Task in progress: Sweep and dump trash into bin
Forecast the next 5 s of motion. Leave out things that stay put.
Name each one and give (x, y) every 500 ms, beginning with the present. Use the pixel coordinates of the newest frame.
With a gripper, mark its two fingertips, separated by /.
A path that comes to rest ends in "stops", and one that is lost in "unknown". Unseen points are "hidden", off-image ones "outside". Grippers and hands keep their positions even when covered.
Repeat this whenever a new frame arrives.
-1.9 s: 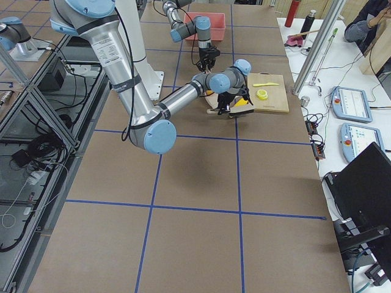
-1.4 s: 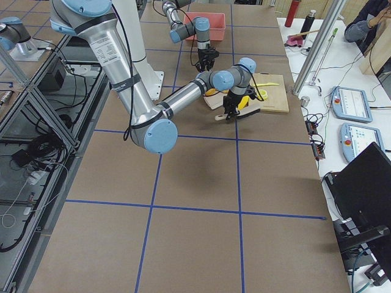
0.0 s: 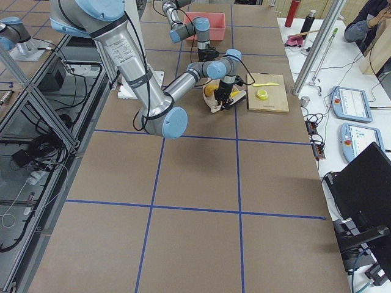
wooden hand brush: (231, 101) (228, 98) (225, 94) (222, 90) (234, 99) (246, 110) (241, 128) (235, 146) (230, 164) (226, 164) (222, 164)
beige dustpan: (218, 93) (218, 92) (218, 92) (218, 91) (217, 84) (216, 76) (217, 61) (219, 46) (221, 31) (215, 22) (209, 13)
yellow corn cob: (230, 95) (227, 94) (224, 93) (221, 92) (221, 85) (220, 77) (221, 61) (223, 45) (224, 28) (218, 19) (211, 11)
brownish toy potato: (210, 90) (209, 90) (208, 89) (207, 88) (208, 82) (210, 75) (209, 60) (209, 46) (208, 32) (203, 22) (197, 12)
robot's left gripper: (208, 76)/(204, 78) (208, 76)/(204, 78) (208, 77)/(204, 78) (207, 75)/(203, 76) (208, 70)/(204, 71) (212, 66)/(207, 68) (214, 54)/(209, 56) (212, 39)/(207, 40) (210, 27)/(206, 29) (206, 15)/(202, 17) (199, 8)/(195, 10)
robot's right gripper: (218, 108)/(221, 111) (212, 101)/(215, 104) (206, 97)/(209, 99) (207, 95)/(210, 97) (213, 98)/(216, 100) (226, 115)/(229, 118) (207, 136)/(207, 140) (209, 151)/(209, 155) (210, 159)/(210, 164) (204, 157)/(203, 161) (199, 159)/(199, 164)

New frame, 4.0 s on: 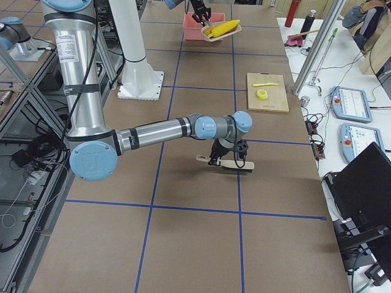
wooden hand brush: (230, 164) (226, 164) (222, 164) (219, 164) stops
beige dustpan: (221, 31) (215, 22) (209, 13) (202, 6) (195, 6) (194, 9) (192, 12) (190, 15) (187, 14) (184, 13) (183, 12)
yellow corn cob: (224, 28) (218, 19) (211, 10) (204, 3) (195, 4) (195, 7) (193, 10) (192, 14) (194, 17) (196, 20) (197, 24)
brownish toy potato: (208, 32) (203, 22) (197, 12) (191, 4) (183, 2) (182, 5) (181, 7) (181, 10) (187, 14) (193, 18) (197, 22)
robot's left gripper: (210, 27)/(205, 29) (206, 15)/(202, 17) (198, 8)/(195, 9) (186, 2)/(183, 3) (179, 0)/(176, 1) (178, 2)/(175, 2) (176, 4)/(174, 4) (174, 4)/(172, 5) (171, 5)/(169, 5) stops
robot's right gripper: (210, 159)/(210, 164) (203, 157)/(203, 161) (199, 159)/(199, 164) (200, 159)/(199, 163) (200, 159)/(199, 163) (201, 159)/(200, 163) (202, 155)/(200, 166) (210, 148)/(210, 163) (225, 159)/(224, 176) (212, 181)/(211, 202) (207, 185)/(206, 206)

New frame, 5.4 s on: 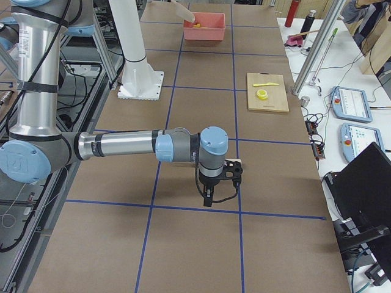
beige dustpan: (184, 12) (188, 9) (192, 7) hidden hidden hidden hidden hidden hidden (230, 42) (224, 52)
robot's left gripper: (170, 4)/(169, 4) (172, 4)/(172, 4) (178, 1)/(177, 2) outside outside outside outside (220, 2)/(217, 2) (229, 14)/(224, 15) (227, 29)/(222, 30) (221, 43)/(217, 43)
robot's right gripper: (208, 183)/(207, 204) (210, 181)/(210, 202) (208, 183)/(209, 204) (207, 185)/(208, 205) (206, 185)/(206, 206) (206, 185)/(206, 206) (205, 185)/(206, 206) (205, 186)/(205, 207) (205, 187)/(205, 207) stops

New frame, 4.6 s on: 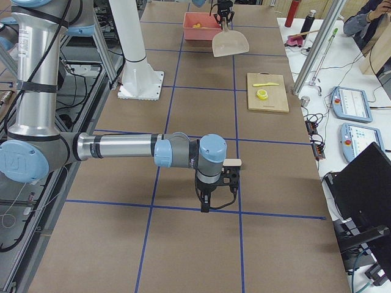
beige dustpan: (230, 42) (223, 53) (216, 64) stops
robot's left gripper: (227, 31)/(222, 32) (221, 44)/(216, 45) (218, 52)/(213, 52) (222, 50)/(214, 51) (229, 36)/(216, 39) (231, 23)/(221, 28) (232, 3)/(229, 9) outside outside outside/(225, 1) outside/(227, 1)

